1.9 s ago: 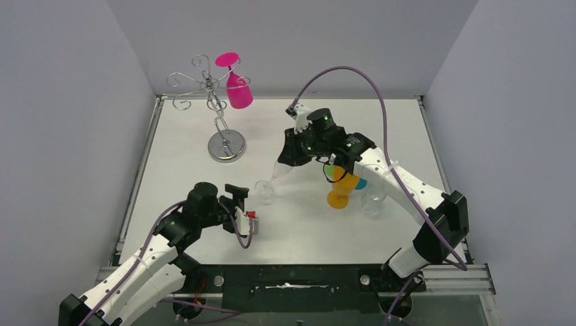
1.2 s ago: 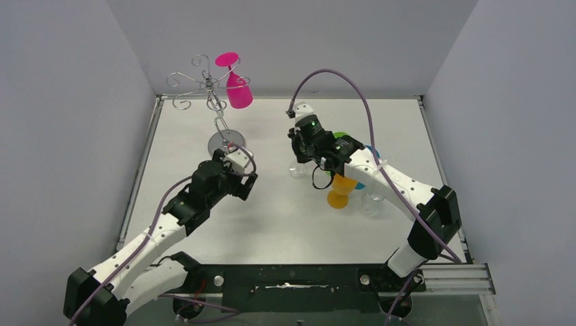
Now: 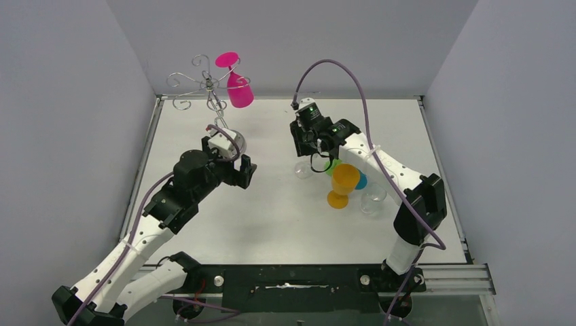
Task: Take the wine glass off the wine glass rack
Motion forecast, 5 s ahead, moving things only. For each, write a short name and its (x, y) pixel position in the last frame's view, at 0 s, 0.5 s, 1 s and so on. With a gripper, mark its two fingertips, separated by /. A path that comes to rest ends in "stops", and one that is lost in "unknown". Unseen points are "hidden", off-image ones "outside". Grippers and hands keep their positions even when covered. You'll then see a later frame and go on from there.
robot's left gripper: (233, 154)/(255, 165) (232, 144)/(255, 155) (229, 144)/(253, 154) (227, 144)/(252, 153) (227, 143)/(252, 152) (212, 96)/(242, 105) (196, 58)/(224, 62) (202, 59)/(222, 57) (213, 61)/(226, 57) (215, 63)/(226, 59) (220, 64)/(230, 58)
robot's right gripper: (299, 150)/(305, 148) (295, 145)/(303, 143) (298, 140)/(301, 139) (301, 140)/(301, 140) (297, 139)/(304, 136) (305, 127)/(326, 121) (314, 143)/(338, 141) (314, 153)/(337, 151) (312, 155)/(335, 155) stops

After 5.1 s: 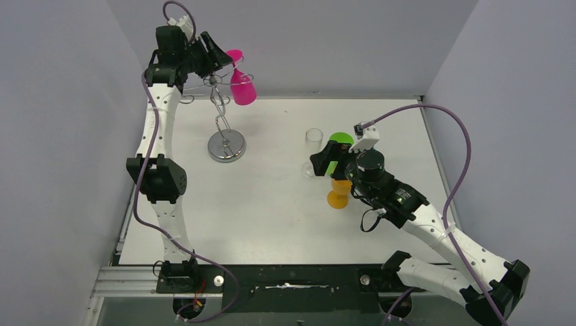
pink wine glass: (240, 80) (242, 80) (239, 80) (231, 80) (227, 73) (229, 68) (232, 75) stops
robot's left gripper: (223, 65)/(232, 60) (225, 64)/(230, 59) (223, 65)/(226, 62) (213, 68)/(216, 65) (204, 43)/(209, 40) (202, 40)/(211, 35) (207, 47)/(215, 42) (216, 52)/(224, 47) (215, 52)/(224, 48) stops

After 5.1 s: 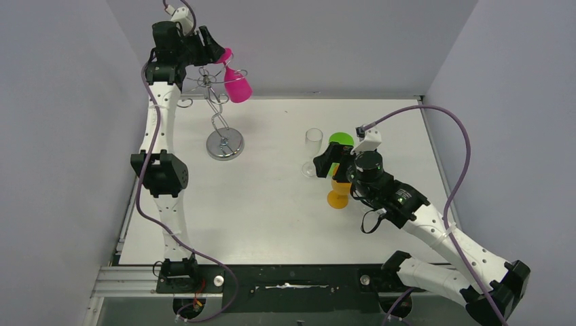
pink wine glass: (234, 77) (233, 75) (226, 70) (219, 64) (228, 68) (239, 71) (253, 75) (256, 82) (253, 81) stops
chrome wine glass rack: (215, 105) (215, 105) (216, 105) (216, 105) (218, 106) (221, 108) (228, 109) stops
robot's left gripper: (212, 52)/(223, 50) (215, 55)/(227, 53) (220, 50)/(221, 50) (221, 47)/(221, 47) (224, 50)/(224, 50) (234, 53)/(234, 53) (249, 57)/(249, 57) (252, 64)/(252, 64) (245, 63)/(245, 63) stops
robot's right gripper: (314, 159)/(339, 162) (314, 160)/(338, 162) (313, 160)/(338, 162) (313, 160)/(338, 162) (313, 160)/(337, 163) (310, 159)/(335, 161) (306, 146)/(331, 145) (281, 82)/(295, 84) (258, 68)/(263, 70) (252, 61)/(254, 62) (251, 67)/(251, 67)

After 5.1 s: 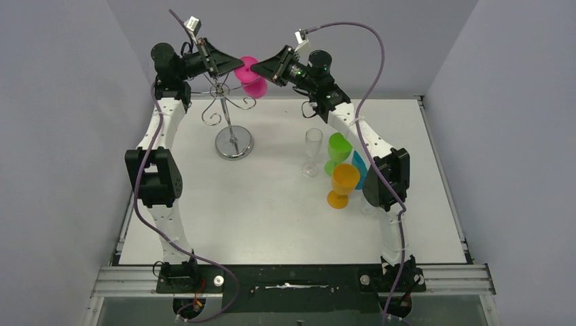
pink wine glass: (252, 77) (254, 74) (259, 73) (252, 79) (251, 78) (269, 79) (287, 79) (289, 99) (271, 139) (272, 153) (277, 170)
robot's left gripper: (243, 61)/(243, 61) (240, 58)/(242, 56) (226, 48)/(233, 47) (208, 51)/(223, 51) (205, 67)/(221, 66) (200, 71)/(218, 72) (208, 76)/(223, 77) (247, 105)/(255, 111) (262, 152)/(265, 154) (270, 161)/(270, 161) (268, 202)/(268, 202)
robot's right gripper: (252, 67)/(252, 67) (253, 61)/(253, 61) (259, 58)/(259, 58) (248, 74)/(248, 74) (246, 58)/(246, 59) (262, 50)/(262, 50) (285, 62)/(285, 63) (293, 97)/(293, 97) (273, 142)/(273, 142) (273, 152)/(274, 149) (301, 142)/(309, 139)

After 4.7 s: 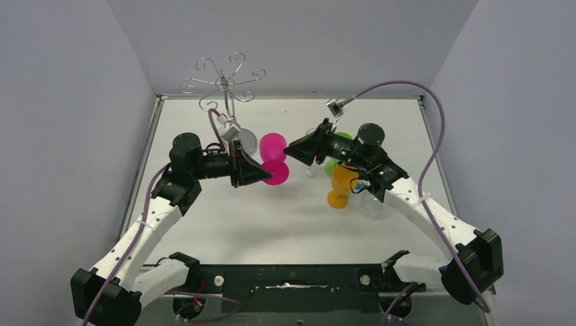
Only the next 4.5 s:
pink wine glass: (274, 158) (279, 178) (277, 180) (275, 183) (274, 187) (289, 189) (304, 188) (311, 187) stops
robot's left gripper: (272, 175)/(272, 175) (267, 207)/(267, 207) (265, 209)/(265, 209) (262, 211)/(261, 212) (258, 193)/(257, 219) (244, 180)/(253, 204) (223, 161)/(244, 176) (188, 147)/(218, 145) (151, 154)/(180, 141) (125, 118)/(155, 101)
robot's right gripper: (285, 149)/(289, 145) (296, 150)/(304, 147) (283, 159)/(286, 157) (289, 163)/(289, 163) (277, 167)/(278, 167) (289, 173)/(289, 173) (294, 179)/(295, 179) (289, 177)/(306, 169) (356, 125)/(386, 127) (421, 93)/(455, 103)

